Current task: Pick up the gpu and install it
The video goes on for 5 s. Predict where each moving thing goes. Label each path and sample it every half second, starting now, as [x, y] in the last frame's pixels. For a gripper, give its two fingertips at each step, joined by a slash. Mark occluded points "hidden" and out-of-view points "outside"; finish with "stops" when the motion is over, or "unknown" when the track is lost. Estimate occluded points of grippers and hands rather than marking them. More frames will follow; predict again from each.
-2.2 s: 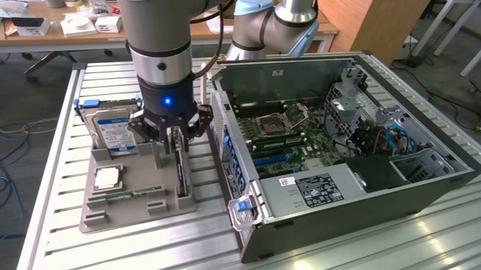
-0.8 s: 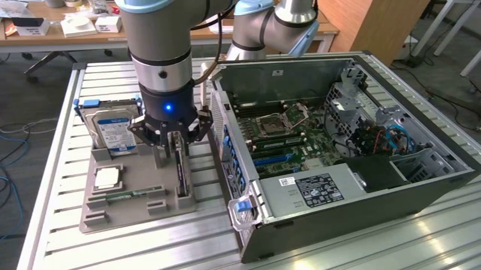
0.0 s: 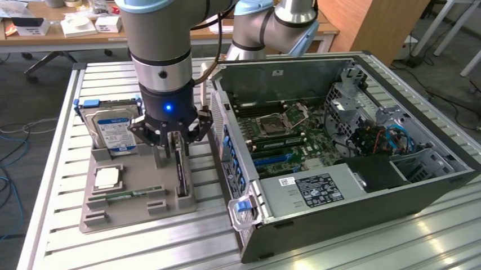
gripper: [186, 154]/[169, 156] [186, 155]/[169, 157] [187, 159]/[170, 161] [187, 161]/[171, 163] [187, 163]/[171, 165] stops

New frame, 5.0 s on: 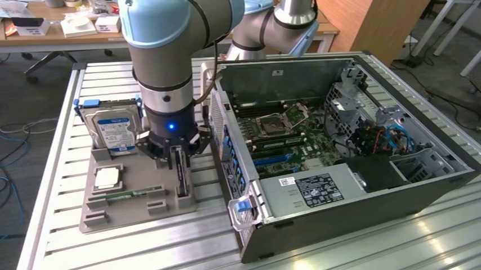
graphics card: [180, 167] [180, 167] [180, 167] [180, 167] [180, 167] [180, 167] [180, 167] [180, 166] [180, 164] [179, 159] [178, 153]
gripper: [187, 165]/[172, 167] [187, 165]/[172, 167] [187, 165]/[172, 167] [185, 165]/[174, 167] [184, 166]/[175, 167] [184, 166]/[175, 167] [184, 166]/[175, 167] [184, 165]/[175, 167] [183, 162]/[175, 164] [183, 157]/[174, 158] [182, 150]/[173, 151]

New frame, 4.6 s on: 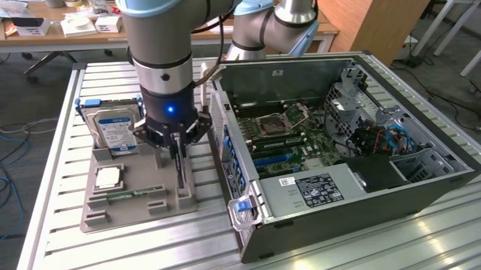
graphics card: [179, 158] [178, 151] [177, 143] [176, 134] [175, 125] [174, 115] [173, 105] [173, 97] [172, 93] [174, 91] [181, 90]
gripper: [182, 155]/[174, 157] [182, 148]/[173, 149] [181, 140]/[172, 141] [180, 132]/[171, 133] [179, 123]/[169, 124] [178, 113]/[168, 114] [177, 103]/[167, 104] [177, 94]/[165, 95] [176, 90]/[165, 91] [176, 90]/[165, 91] [181, 90]/[169, 91]

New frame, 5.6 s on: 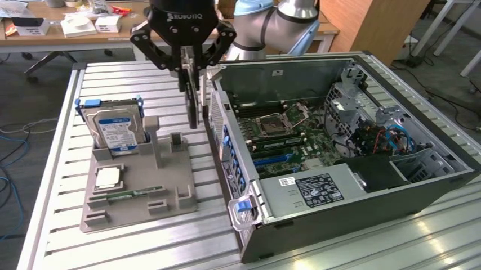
graphics card: [190, 89] [202, 88] [213, 87] [225, 86] [236, 86] [246, 85] [255, 84] [264, 83] [273, 82] [282, 81] [291, 80]
gripper: [194, 88]/[183, 89] [208, 87]/[197, 88] [219, 86]/[209, 86] [229, 85]/[219, 85] [238, 84]/[228, 85] [248, 83]/[238, 83] [256, 82]/[247, 82] [265, 81]/[255, 81] [273, 80]/[264, 80] [282, 79]/[273, 79] [291, 78]/[283, 78]

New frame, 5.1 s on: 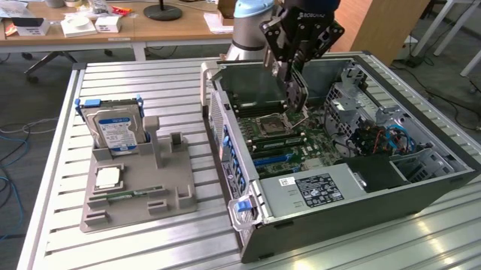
graphics card: [293, 79] [302, 79] [311, 78] [319, 77] [327, 76] [335, 75] [342, 74] [347, 74] [352, 73] [357, 73] [357, 73]
gripper: [293, 78]/[284, 78] [302, 77]/[294, 77] [311, 76]/[303, 76] [320, 75]/[312, 75] [329, 74]/[322, 74] [339, 73]/[331, 73] [347, 72]/[339, 73] [353, 72]/[346, 72] [358, 71]/[351, 72] [362, 71]/[355, 71] [362, 71]/[355, 71]

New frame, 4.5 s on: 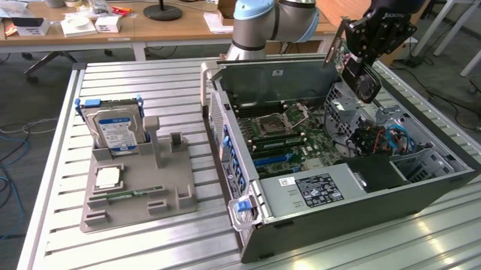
graphics card: [357, 73] [357, 73] [357, 73] [356, 72] [355, 72] [354, 72] [353, 71] [351, 71] [349, 70] stops

